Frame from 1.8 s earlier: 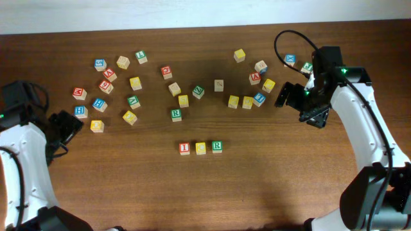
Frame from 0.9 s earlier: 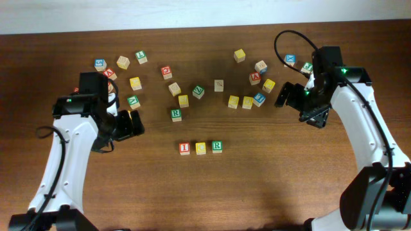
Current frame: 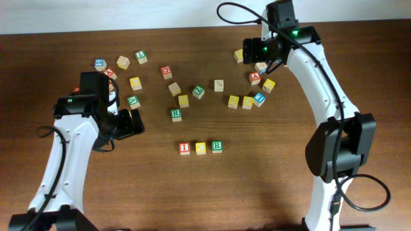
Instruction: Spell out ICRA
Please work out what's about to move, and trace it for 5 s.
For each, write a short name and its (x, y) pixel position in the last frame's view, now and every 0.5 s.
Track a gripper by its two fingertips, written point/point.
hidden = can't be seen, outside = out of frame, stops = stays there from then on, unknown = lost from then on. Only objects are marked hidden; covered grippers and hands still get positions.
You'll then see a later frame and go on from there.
red letter A block: (255, 78) (255, 78) (255, 79) (255, 80) (255, 81) hidden (265, 117) hidden hidden hidden hidden
robot's right gripper: (244, 55)/(270, 54) (244, 75)/(262, 73) (245, 81)/(259, 80) (249, 78)/(255, 77) (251, 80)/(256, 79) (243, 90)/(249, 88) (271, 122)/(279, 120) (244, 128)/(250, 128) (229, 142)/(235, 141) (230, 146)/(237, 145) (228, 146)/(235, 145)

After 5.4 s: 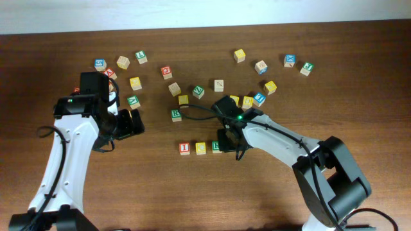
red letter A block: hidden hidden hidden (232, 144) (232, 144) (232, 144) (230, 145) (221, 145) stops
robot's left gripper: (110, 140)/(141, 129) (110, 140)/(141, 129) (110, 141)/(141, 129) (131, 138)/(145, 132) (166, 142)/(166, 142) (174, 153)/(174, 153) (177, 152)/(177, 152) (182, 153)/(182, 153) stops
robot's right gripper: (227, 146)/(234, 145) (224, 144)/(234, 143) (245, 119)/(257, 119) (270, 134)/(278, 135) (261, 138)/(262, 138) (248, 141)/(248, 142) (239, 145)/(239, 145) (227, 150)/(227, 150) (226, 145)/(227, 145) (232, 144)/(232, 144) (219, 133)/(220, 133)

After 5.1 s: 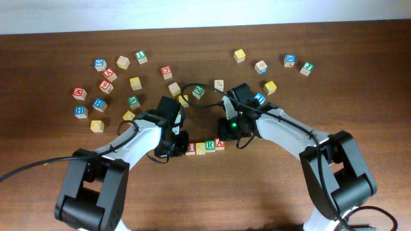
robot's left gripper: (183, 153)/(183, 153) (184, 153)/(184, 153) (184, 153)/(184, 153) (184, 153)/(184, 153) (184, 153)/(184, 153) (184, 153)/(184, 153) (184, 154)/(184, 154) (175, 157)/(175, 157) (165, 148)/(165, 148) (158, 178)/(158, 178) (147, 181)/(180, 174)
robot's right gripper: (219, 134)/(219, 134) (217, 132)/(217, 132) (211, 139)/(211, 139) (211, 139)/(212, 139) (241, 140)/(241, 140) (225, 145)/(225, 145) (225, 147)/(225, 147) (227, 147)/(227, 147) (247, 140)/(247, 140) (260, 164)/(288, 165) (252, 171)/(287, 172)

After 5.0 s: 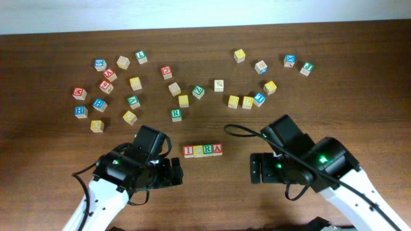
robot's left gripper: (147, 181)/(180, 174) (148, 181)/(180, 174) (148, 181)/(180, 175) (148, 181)/(180, 175) (148, 181)/(180, 175) (148, 181)/(180, 175) (148, 181)/(180, 175) (142, 181)/(175, 175) (123, 160)/(155, 160) (121, 147)/(155, 152) (102, 148)/(137, 145)
robot's right gripper: (252, 171)/(287, 172) (242, 161)/(275, 161) (273, 144)/(302, 143) (268, 146)/(295, 136) (276, 143)/(307, 137) (283, 141)/(315, 136) stops

